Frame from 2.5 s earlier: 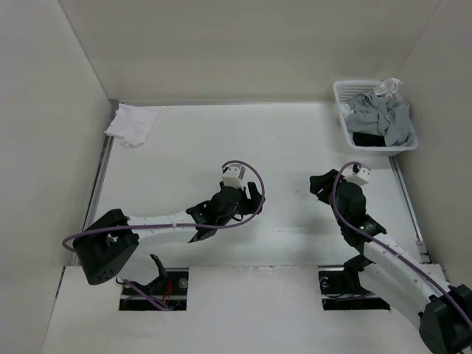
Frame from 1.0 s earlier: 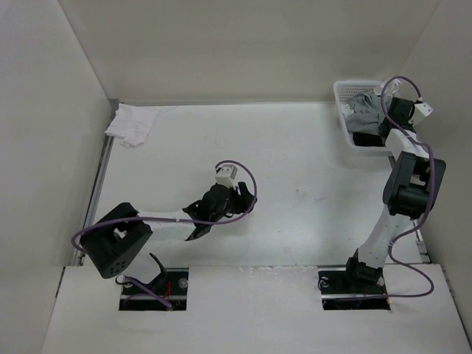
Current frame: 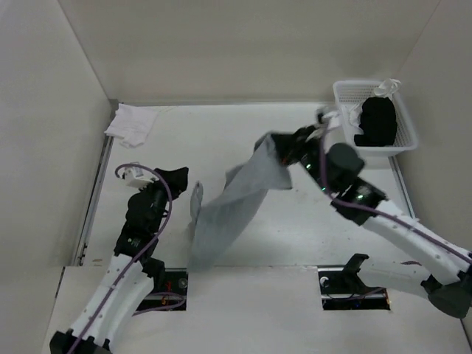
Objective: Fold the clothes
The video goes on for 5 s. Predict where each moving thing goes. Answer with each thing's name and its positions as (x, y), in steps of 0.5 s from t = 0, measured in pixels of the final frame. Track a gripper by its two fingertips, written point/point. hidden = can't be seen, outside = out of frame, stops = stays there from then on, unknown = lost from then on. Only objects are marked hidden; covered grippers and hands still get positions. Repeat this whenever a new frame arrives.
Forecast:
grey tank top: (235, 198) (233, 212) (232, 225) (233, 235) (250, 217) (259, 207) (258, 207) (252, 202) (237, 187) (224, 179) (224, 181)
robot's left gripper: (176, 174)/(187, 168) (186, 205)/(200, 199) (217, 214)/(219, 214) (229, 157)/(230, 156) (217, 198)/(230, 195) (216, 216)/(227, 213) (221, 215)/(225, 213) (221, 215)/(224, 214) (210, 180)/(212, 178) (191, 115)/(194, 112) (177, 168)/(186, 161)
robot's right gripper: (275, 132)/(275, 132) (283, 191)/(294, 194) (263, 225)/(272, 225) (273, 204)/(273, 204) (282, 167)/(287, 171) (278, 187)/(279, 188) (278, 196)/(281, 197) (276, 193)/(278, 194) (284, 179)/(284, 179) (293, 213)/(293, 213) (293, 216)/(293, 216)

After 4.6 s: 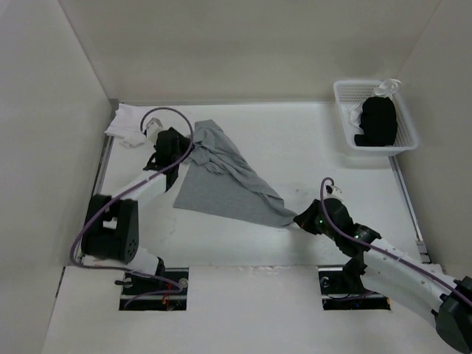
grey tank top: (224, 181) (224, 181) (224, 181) (229, 174) (219, 167) (231, 195) (247, 173) (245, 132) (242, 124) (238, 175) (237, 182)
robot's left gripper: (184, 146)/(190, 140) (170, 204)/(178, 198) (171, 206)/(176, 202) (178, 201)/(179, 200) (96, 122)/(97, 121) (98, 105)/(100, 103) (160, 82)/(162, 81) (106, 4)/(108, 2) (153, 146)/(155, 145) (154, 200)/(155, 199) (160, 187)/(161, 186)
robot's right gripper: (294, 218)/(294, 218) (290, 209)/(290, 209) (288, 206)/(288, 206) (290, 203)/(290, 203) (366, 124)/(366, 124) (347, 104)/(347, 104) (305, 56)/(305, 56) outside (307, 159)/(307, 159) (288, 248)/(288, 248) (299, 214)/(299, 214)

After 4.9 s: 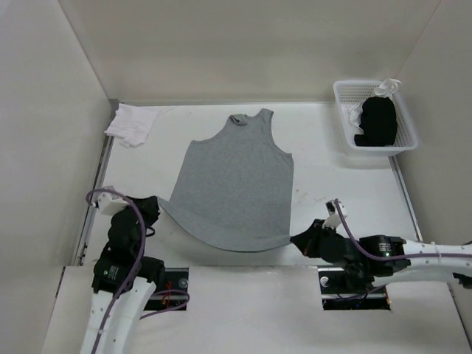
grey tank top: (236, 184) (242, 167) (244, 148) (244, 149) (244, 149) (243, 149) (235, 153) (235, 153) (235, 153) (233, 169) (231, 199)
robot's left gripper: (153, 197)/(154, 196) (173, 135)/(175, 133) (181, 102)/(185, 97) (177, 159)/(183, 153) (182, 175)/(187, 169) (186, 174)/(188, 172) (174, 178)/(175, 176) (174, 179)/(175, 177) (174, 178)/(175, 176) (157, 145)/(158, 144) (116, 154)/(117, 153)
robot's right gripper: (291, 238)/(291, 238) (311, 154)/(311, 154) (303, 105)/(303, 105) (296, 150)/(296, 150) (292, 178)/(298, 181) (294, 179)/(301, 184) (290, 182)/(295, 187) (286, 185)/(290, 189) (286, 185)/(286, 185) (301, 167)/(301, 167) (337, 168)/(337, 168)

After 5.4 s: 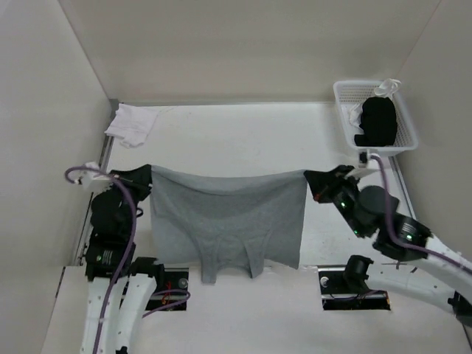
grey tank top: (229, 221) (231, 185) (234, 168) (235, 172) (237, 175) (239, 177) (241, 179) (243, 180) stops
robot's left gripper: (146, 165)/(148, 164) (172, 141)/(173, 140) (170, 144)/(171, 142) (170, 178)/(171, 176) (169, 188)/(174, 183) (200, 179)/(205, 175) (214, 183)/(219, 180) (202, 183)/(207, 179) (192, 184)/(198, 179) (218, 185)/(222, 183) (213, 184)/(217, 182)
robot's right gripper: (306, 169)/(306, 169) (290, 140)/(290, 140) (296, 144)/(296, 144) (297, 171)/(297, 171) (292, 172)/(299, 178) (288, 175)/(288, 175) (308, 167)/(308, 167) (250, 157)/(250, 157) (229, 174)/(237, 174) (257, 182)/(260, 183) (259, 187)/(259, 187)

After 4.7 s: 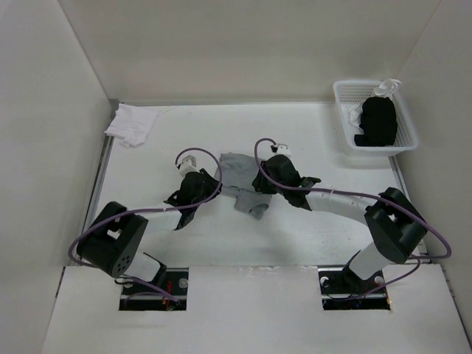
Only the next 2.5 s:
robot's left gripper: (216, 185)/(220, 183) (211, 188)/(214, 185) (224, 153)/(226, 151) (227, 159)/(229, 158) (223, 154)/(225, 152) (201, 168)/(211, 161)
robot's right gripper: (254, 182)/(259, 183) (262, 192)/(262, 192) (257, 184)/(257, 184) (239, 188)/(239, 188) (240, 192)/(242, 192) (265, 163)/(272, 164)

